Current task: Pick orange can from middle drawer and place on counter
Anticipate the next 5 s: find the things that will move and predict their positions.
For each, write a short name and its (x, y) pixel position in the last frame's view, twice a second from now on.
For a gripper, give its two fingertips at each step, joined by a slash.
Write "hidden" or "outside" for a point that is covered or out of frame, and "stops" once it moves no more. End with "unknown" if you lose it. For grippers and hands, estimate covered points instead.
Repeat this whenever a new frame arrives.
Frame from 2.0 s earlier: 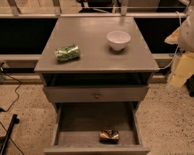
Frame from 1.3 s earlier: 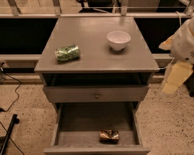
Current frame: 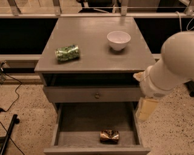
crushed orange can: (109, 136) (109, 136) (109, 136) (109, 136) (109, 136) (109, 136) (109, 136) (109, 136) (108, 135) (107, 131) (113, 122)
robot gripper with tan fingers: (133, 76)/(140, 121) (126, 92)/(135, 133) (126, 97)/(135, 136) (122, 103)/(130, 138) (117, 109)/(124, 139) (113, 115)/(120, 141) (110, 120)/(115, 142) (107, 123)/(112, 144) (107, 125)/(110, 143) (107, 125)/(109, 139) (113, 115)/(115, 130)

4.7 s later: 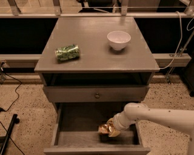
crushed orange can: (108, 129) (116, 119) (121, 104) (122, 87) (120, 65) (117, 45) (110, 22) (105, 5) (102, 6) (98, 9) (94, 15)
robot gripper with tan fingers: (107, 123)/(109, 136) (115, 111)/(118, 126) (120, 96)/(124, 113) (121, 78)/(127, 96) (119, 56)/(125, 74) (115, 35)/(121, 54) (110, 15)/(115, 32) (106, 0)/(110, 14) (102, 0)/(106, 15) (98, 2)/(101, 19) (94, 8)/(96, 24)

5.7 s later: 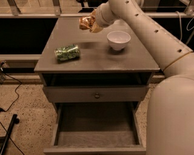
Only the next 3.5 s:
crushed orange can: (89, 23) (89, 28) (88, 33) (88, 36) (90, 35) (90, 36) stops
robot gripper with tan fingers: (90, 16)/(91, 32) (90, 21)/(90, 36) (89, 25)/(90, 41) (89, 26)/(90, 47) (88, 21)/(91, 54) (89, 20)/(91, 54) (91, 13)/(93, 49) (92, 5)/(95, 45)

